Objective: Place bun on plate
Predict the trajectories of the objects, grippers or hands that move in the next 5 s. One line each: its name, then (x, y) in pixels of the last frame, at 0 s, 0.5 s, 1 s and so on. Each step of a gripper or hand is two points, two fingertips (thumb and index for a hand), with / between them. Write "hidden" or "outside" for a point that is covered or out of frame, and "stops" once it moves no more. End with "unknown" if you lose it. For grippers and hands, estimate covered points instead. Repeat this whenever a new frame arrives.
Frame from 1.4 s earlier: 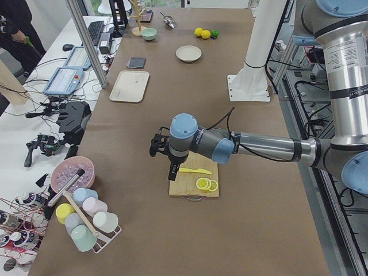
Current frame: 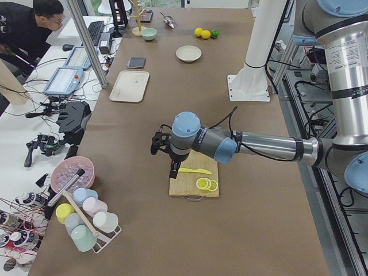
hand on the left: (10, 49)/(10, 53) (8, 51)/(8, 55) (7, 52)/(7, 56) outside outside outside outside outside (40, 56)/(41, 59) (42, 43)/(44, 46) (52, 34)/(55, 37)
hand on the right: outside outside outside outside outside outside (27, 28)/(23, 32) (34, 32)/(31, 35) (42, 36)/(39, 39) (45, 27)/(45, 32) (54, 23)/(56, 29)
robot's right gripper: (187, 3)/outside (188, 4)/outside (188, 4)/outside (188, 4)/outside (187, 4)/outside (185, 7)/(183, 4) (181, 19)/(180, 15) (182, 33)/(180, 29) (184, 41)/(182, 38) (184, 45)/(183, 42) (185, 48)/(184, 46)

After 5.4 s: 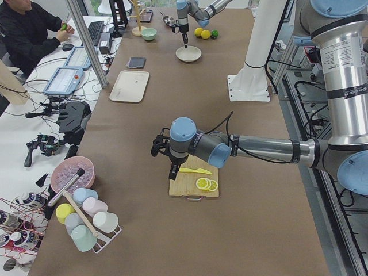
round cream plate: (189, 53) (187, 62) (185, 70) (186, 75) (187, 80) (189, 84) stops
small pale bun: hidden hidden (199, 146) (199, 146) (199, 146) (199, 146) (197, 132) (194, 113) (191, 95) (190, 87) (188, 82)
robot's left gripper: (173, 177)/(179, 159) (175, 171)/(178, 153) (180, 156)/(179, 140) (190, 153)/(190, 138) (198, 151)/(198, 138) (201, 152)/(202, 139) (201, 147)/(201, 142) (198, 130)/(198, 126) (195, 93)/(195, 89) (192, 83)/(192, 79) (190, 86)/(189, 82)
robot's right gripper: (185, 47)/(185, 47) (182, 50)/(182, 50) (184, 62)/(184, 61) (188, 74)/(188, 74) (189, 77)/(189, 77) (190, 79)/(190, 76) (189, 76)/(190, 72) (186, 69)/(187, 66) (178, 52)/(180, 50) (175, 37)/(176, 35) (175, 30)/(176, 28)

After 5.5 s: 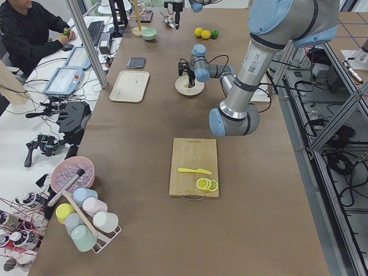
robot's left gripper: (190, 89)/(190, 84) (191, 87)/(191, 82) (190, 86)/(190, 76) (186, 91)/(187, 79) (170, 125)/(176, 113) (150, 185)/(162, 170) (158, 205)/(169, 187) (158, 192)/(167, 173) (164, 190)/(169, 169) (166, 191)/(171, 170) (167, 191)/(172, 171)
robot's right gripper: (176, 29)/(177, 27) (177, 29)/(178, 27) (177, 28)/(178, 26) (177, 24)/(178, 21) (179, 13)/(178, 9) (179, 8)/(178, 4) stops

